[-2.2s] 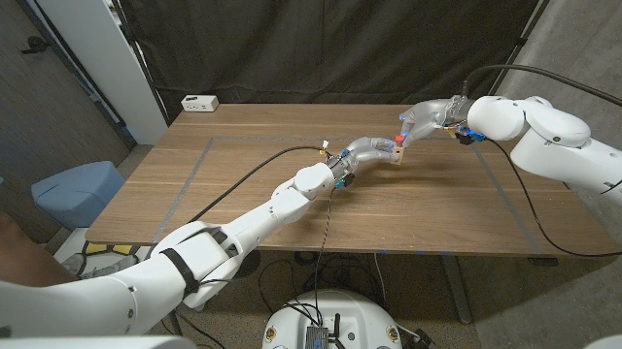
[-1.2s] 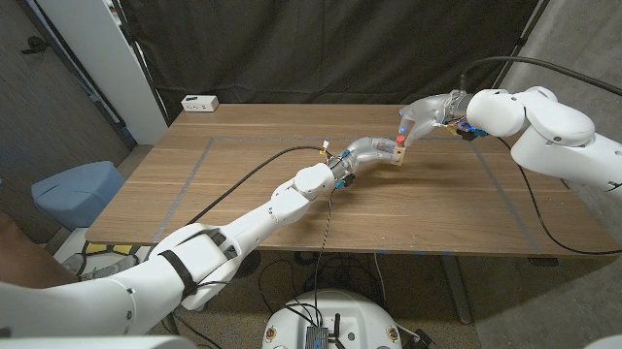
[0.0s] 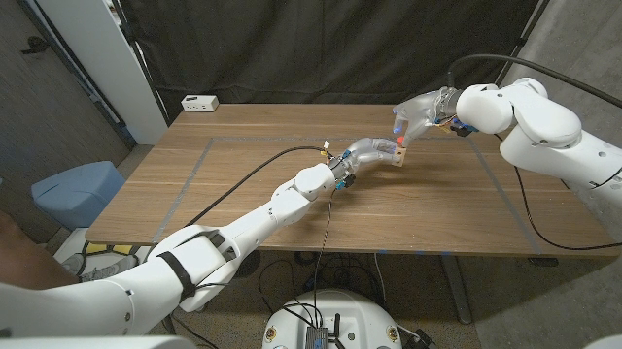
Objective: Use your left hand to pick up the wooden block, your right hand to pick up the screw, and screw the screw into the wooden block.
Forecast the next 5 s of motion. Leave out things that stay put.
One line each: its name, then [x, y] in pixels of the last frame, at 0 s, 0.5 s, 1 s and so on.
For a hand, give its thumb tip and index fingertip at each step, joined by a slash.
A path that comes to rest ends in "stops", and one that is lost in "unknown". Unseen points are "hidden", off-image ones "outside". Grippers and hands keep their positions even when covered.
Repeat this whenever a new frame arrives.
right robot hand: [403, 145]/[396, 132] [404, 145]/[397, 134] [404, 145]/[398, 135] [404, 143]/[398, 136] [403, 142]/[398, 136] [403, 143]/[398, 136] [403, 144]/[399, 137] [403, 145]/[399, 138] [401, 146]/[401, 139] [399, 146]/[402, 141] [398, 146]/[406, 142]

